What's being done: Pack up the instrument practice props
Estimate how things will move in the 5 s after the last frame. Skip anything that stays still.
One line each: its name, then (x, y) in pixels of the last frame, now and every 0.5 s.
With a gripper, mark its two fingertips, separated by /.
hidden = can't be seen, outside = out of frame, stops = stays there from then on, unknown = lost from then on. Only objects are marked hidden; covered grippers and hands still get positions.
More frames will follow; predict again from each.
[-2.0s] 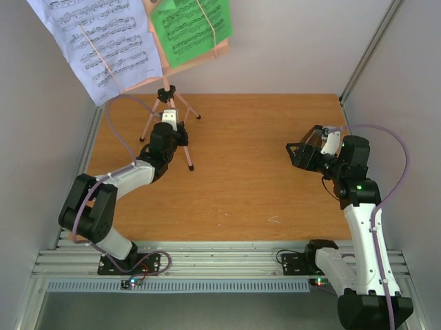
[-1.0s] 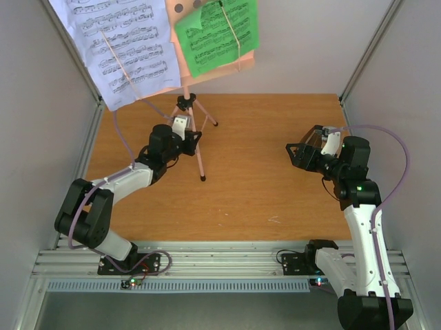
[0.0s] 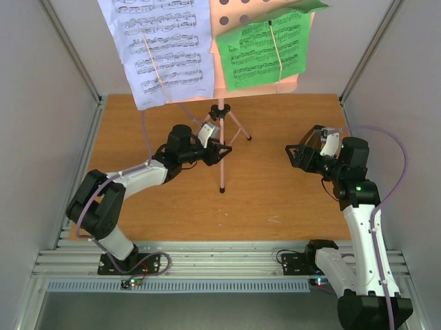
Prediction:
robot's left gripper: (225, 144)/(231, 149) (197, 144)/(214, 153) (149, 151)/(169, 153) (162, 133)/(178, 140) (162, 125)/(177, 137) (164, 128)/(179, 141) (164, 129)/(179, 143) (162, 130)/(177, 144) (161, 130)/(176, 145) stops
robot's right gripper: (286, 152)/(309, 147) (284, 152)/(306, 146) (284, 138)/(301, 130) (288, 109)/(307, 98) (295, 75)/(313, 70) (293, 71)/(306, 66) (291, 72)/(306, 65) (290, 74)/(303, 68) (293, 74)/(304, 68) (291, 73)/(300, 68) (291, 71)/(298, 68)

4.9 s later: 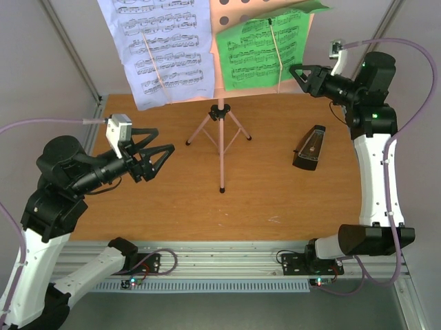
robot's left gripper: (159, 131)/(174, 147) (158, 131)/(173, 147) (158, 131)/(173, 147) (158, 131)/(173, 147) (158, 132)/(173, 148) (158, 132)/(173, 149) (171, 131)/(184, 145) (221, 127)/(233, 145) (256, 101)/(274, 116) (263, 60)/(284, 69) (268, 61)/(284, 66)
robot's right gripper: (291, 71)/(299, 67) (289, 71)/(294, 68) (290, 68)/(295, 64) (290, 65)/(294, 61) (287, 73)/(291, 68) (289, 62)/(292, 56) (291, 50)/(291, 48) (290, 53)/(290, 53) (293, 55)/(293, 55) stops

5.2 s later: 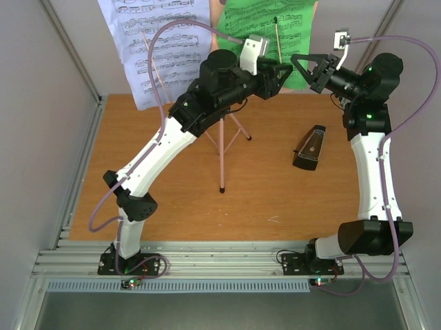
green music sheet: (267, 41) (273, 47) (287, 46) (300, 40) (362, 38) (375, 86) (330, 128) (279, 166) (256, 193) (254, 197) (256, 197)
robot's left gripper: (275, 63)/(290, 68) (288, 67)/(288, 67) (284, 68)/(288, 70) (285, 69)/(286, 69) (283, 71)/(284, 71) (278, 70)/(287, 77) (260, 78)/(279, 97) (220, 147)/(231, 170) (186, 184)/(204, 198) (176, 182)/(197, 193) (160, 177)/(184, 184)
robot's right gripper: (294, 57)/(294, 57) (296, 59)/(296, 59) (302, 59)/(302, 59) (316, 59)/(316, 59) (371, 75)/(371, 75) (360, 107)/(360, 107) (337, 120)/(337, 120) (292, 157)/(292, 157) (271, 199)/(271, 199) (273, 203)/(274, 204) (278, 193)/(295, 200)

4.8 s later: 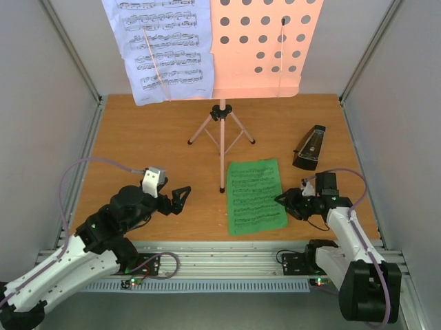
white music sheet: (162, 44) (162, 44) (162, 44) (162, 44) (162, 44) (162, 44) (162, 44) (162, 44) (203, 38) (277, 46) (250, 113)
robot's left gripper: (167, 179)/(190, 188) (148, 169)/(171, 170) (132, 136)/(154, 138) (127, 115)/(147, 122) (149, 84)/(160, 85) (149, 72)/(159, 73) (155, 69)/(163, 70) (162, 65)/(163, 65) (160, 67)/(160, 67) (156, 67)/(164, 68) (134, 114)/(155, 118)
robot's right gripper: (275, 201)/(284, 205) (285, 184)/(306, 189) (280, 156)/(297, 148) (230, 134)/(245, 116) (206, 92)/(226, 77) (202, 85)/(216, 76) (196, 80)/(205, 74) (198, 73)/(199, 72) (220, 71)/(220, 71) (295, 78)/(295, 78) (269, 149)/(269, 149)

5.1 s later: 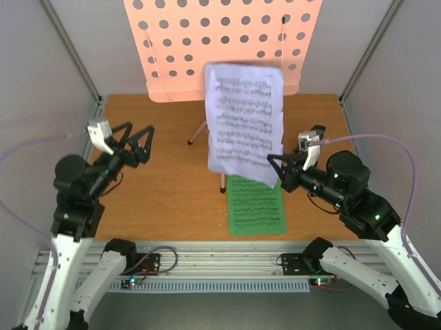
pink music stand: (222, 66) (222, 66) (222, 66) (222, 66) (222, 66) (222, 66) (220, 67) (218, 73) (217, 80) (215, 88) (215, 88)
green music sheet: (256, 197) (256, 197) (263, 195) stops
white music sheet: (245, 123) (243, 192) (262, 191) stops
robot's left gripper: (131, 122)/(152, 126) (135, 158)/(157, 158) (135, 158)/(157, 159) (148, 163)/(165, 164) (149, 164)/(166, 166) (152, 166)/(168, 170) (153, 167)/(169, 170) (159, 163)/(174, 169) (176, 159)/(191, 175) (189, 148)/(205, 168) (198, 134)/(210, 150)
robot's right gripper: (268, 156)/(268, 156) (267, 208)/(267, 208) (278, 210)/(278, 210) (277, 201)/(296, 201) (252, 178)/(270, 170) (217, 160)/(229, 152) (217, 149)/(219, 147) (214, 157)/(216, 155) (213, 171)/(215, 169) stops

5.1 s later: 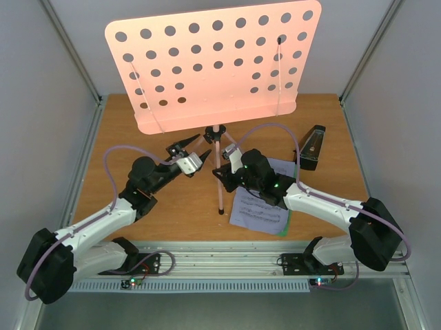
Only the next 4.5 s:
robot's left gripper: (200, 135)/(210, 150) (204, 137)/(212, 150) (207, 136)/(213, 145) (208, 134)/(212, 141) (207, 136)/(211, 142) (201, 131)/(213, 146) (203, 137)/(211, 150) (206, 136)/(210, 143) (207, 137)/(208, 139) (204, 136)/(206, 137)

